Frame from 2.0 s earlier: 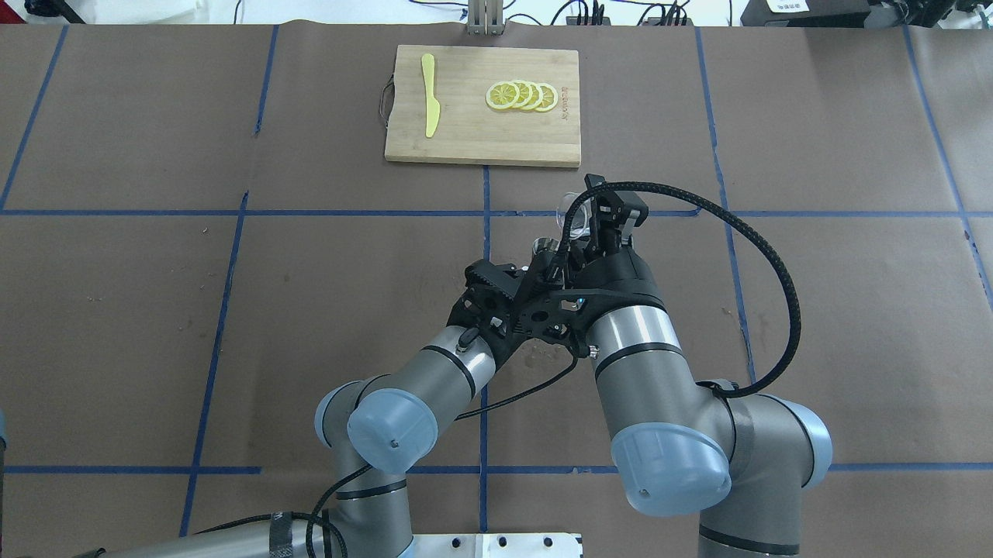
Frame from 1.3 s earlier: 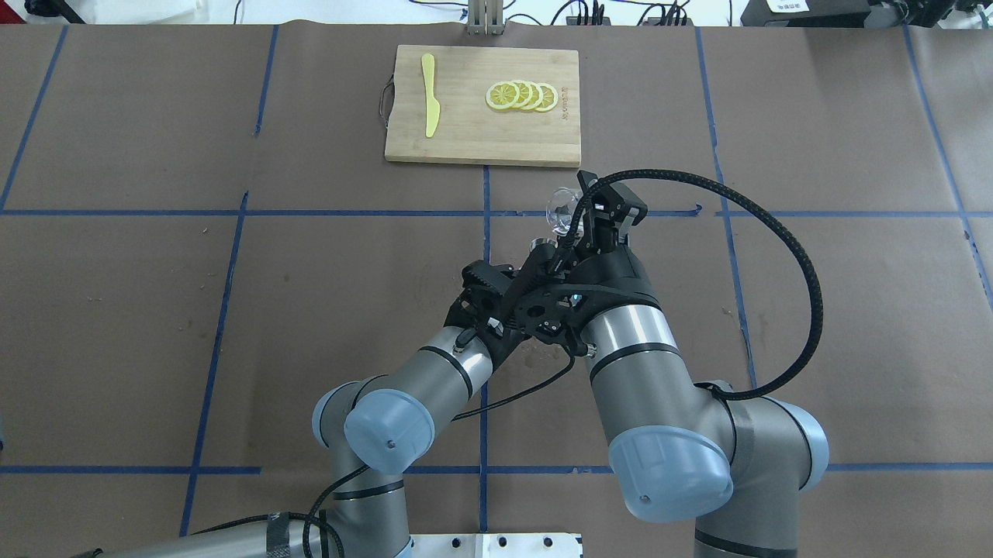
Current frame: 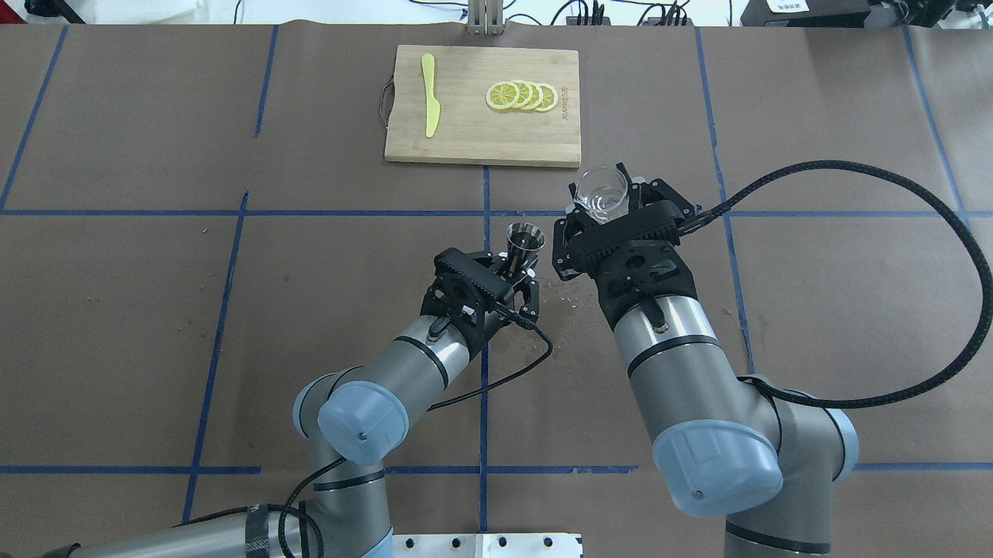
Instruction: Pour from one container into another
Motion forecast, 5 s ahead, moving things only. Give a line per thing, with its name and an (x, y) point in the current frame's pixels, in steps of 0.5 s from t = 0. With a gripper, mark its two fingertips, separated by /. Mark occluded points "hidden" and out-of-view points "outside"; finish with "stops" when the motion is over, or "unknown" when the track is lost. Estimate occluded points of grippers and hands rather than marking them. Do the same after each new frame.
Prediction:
steel jigger: (521, 256) (460, 231) (376, 215) (324, 214) (276, 206) (221, 192) (162, 204) (128, 214) (122, 219) (113, 220) (108, 222)
small clear glass cup: (600, 197) (657, 211) (711, 211) (720, 205) (727, 201) (728, 200) (729, 199) (732, 197) (771, 214) (797, 223) (806, 229)
robot's left gripper: (525, 250)/(536, 257) (459, 222)/(471, 228) (381, 206)/(394, 209) (319, 204)/(332, 206) (288, 187)/(302, 188) (233, 181)/(246, 182) (167, 199)/(180, 198) (140, 202)/(152, 200) (133, 206)/(146, 203) (124, 205)/(137, 202) (116, 204)/(129, 201)
robot's right gripper: (578, 187)/(619, 170) (629, 207)/(669, 196) (683, 202)/(723, 194) (695, 194)/(734, 190) (697, 192)/(736, 189) (699, 192)/(738, 188) (700, 190)/(738, 187) (705, 189)/(745, 186) (750, 206)/(788, 207) (772, 214)/(810, 216) (782, 220)/(819, 223)

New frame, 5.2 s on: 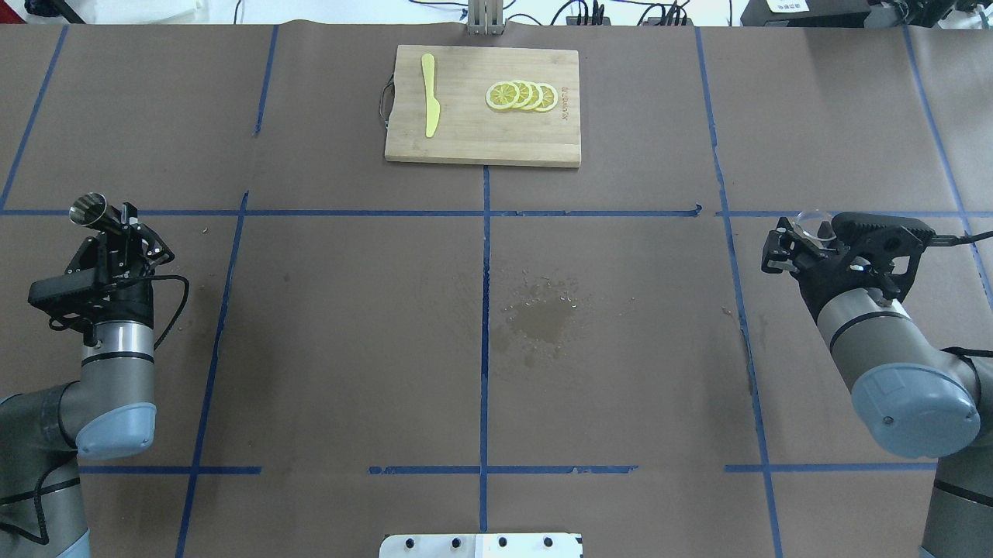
steel jigger: (110, 225) (140, 249) (160, 262) (167, 266) (171, 267) (175, 269) (179, 272) (180, 277) stops
small clear glass cup: (808, 233) (808, 236) (808, 237) (808, 238) (810, 242) (812, 247) (814, 251) stops
robot's left gripper: (118, 207)/(131, 204) (142, 233)/(155, 231) (162, 245)/(175, 243) (169, 248)/(182, 246) (174, 249)/(187, 248) (177, 251)/(190, 249) (177, 252)/(193, 251) (174, 254)/(198, 251) (160, 265)/(217, 257) (170, 272)/(229, 264) (156, 277)/(215, 269)
robot's right gripper: (782, 223)/(819, 226) (784, 227)/(820, 231) (785, 229)/(821, 232) (784, 229)/(821, 233) (788, 233)/(823, 237) (793, 240)/(828, 246) (796, 243)/(830, 249) (794, 247)/(828, 254) stops

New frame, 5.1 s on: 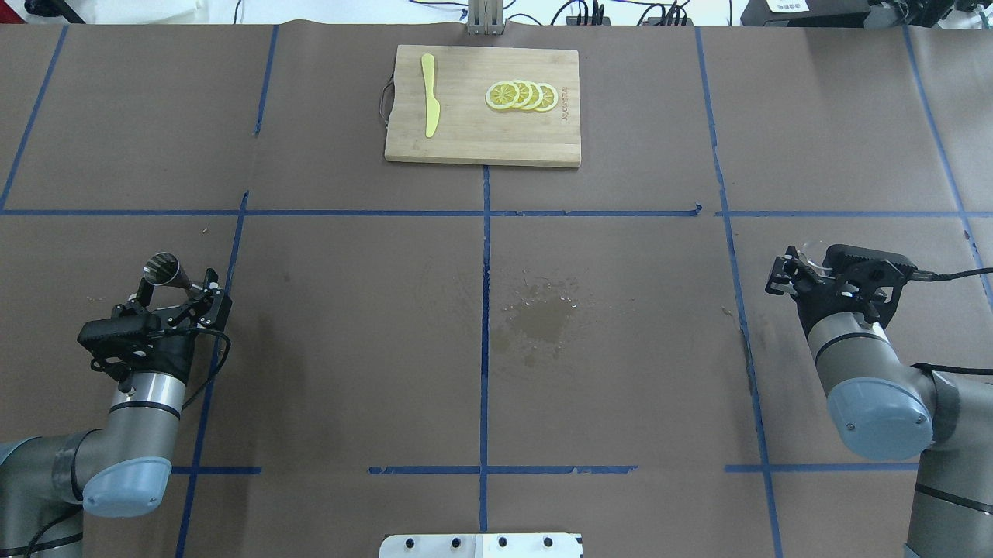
small clear glass cup: (810, 257) (809, 260) (809, 267) (803, 282) (790, 305) (775, 324) stops
robot's left gripper: (153, 279)/(213, 271) (147, 300)/(208, 294) (150, 322)/(211, 318) (157, 334)/(218, 330) (157, 342)/(218, 339) (154, 344)/(215, 342) (155, 345)/(217, 343) (160, 348)/(220, 345) (178, 369)/(238, 367) (192, 389)/(253, 389) (203, 404)/(264, 404)
robot's right gripper: (791, 251)/(824, 257) (793, 252)/(827, 258) (793, 256)/(826, 263) (790, 267)/(823, 274) (774, 286)/(806, 292) (752, 305)/(784, 310) (744, 307)/(775, 312) (743, 307)/(791, 314) (739, 309)/(798, 317) (742, 315)/(802, 323) (737, 343)/(799, 348)

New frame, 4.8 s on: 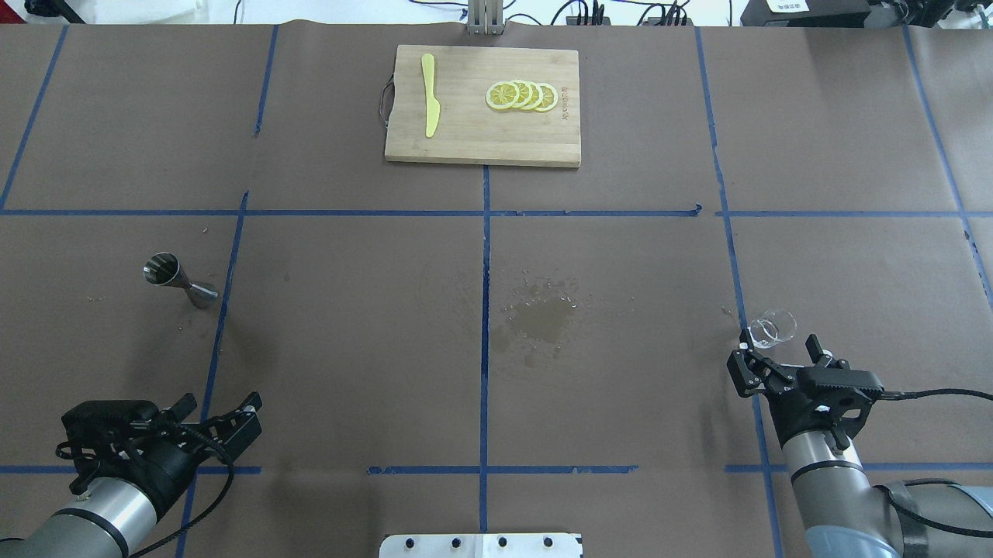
robot's left gripper: (197, 396)/(258, 396) (210, 415)/(272, 416) (225, 433)/(287, 433) (227, 402)/(291, 407) (213, 315)/(279, 327) (134, 194)/(200, 221) outside/(47, 147) outside outside outside outside
robot's right gripper: (745, 331)/(806, 336) (725, 354)/(787, 358) (731, 364)/(796, 367) (741, 350)/(808, 351) (785, 297)/(856, 292) (854, 236)/(921, 224) (945, 229)/outside outside outside outside outside

